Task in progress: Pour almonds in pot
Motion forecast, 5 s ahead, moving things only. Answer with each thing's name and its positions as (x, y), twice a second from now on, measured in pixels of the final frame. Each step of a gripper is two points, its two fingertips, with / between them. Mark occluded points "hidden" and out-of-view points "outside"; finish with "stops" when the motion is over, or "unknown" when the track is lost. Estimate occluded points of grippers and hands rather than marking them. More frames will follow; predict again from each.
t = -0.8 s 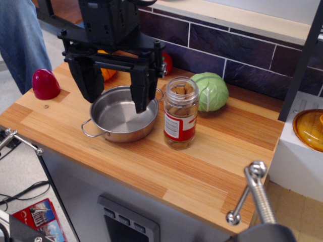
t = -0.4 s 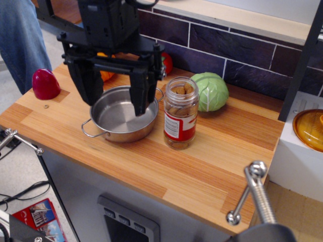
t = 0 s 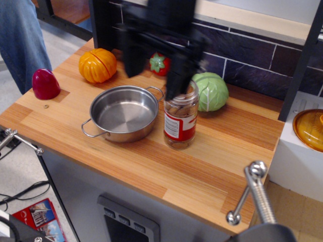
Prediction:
clear almond jar with red label: (181, 114) (181, 114) (181, 114) (180, 114) (174, 115) (169, 116) (162, 112) (174, 104) (173, 91) (169, 86) (173, 83)
black robot gripper: (132, 76)/(172, 98) (189, 61)/(205, 94) (216, 68)/(213, 100) (205, 88)/(199, 119) (185, 94)/(176, 125) (168, 99)/(156, 129) (161, 98)/(148, 127) (169, 94)/(162, 122) (174, 87)/(169, 111) (174, 84)/(172, 107) (178, 81)/(178, 103)

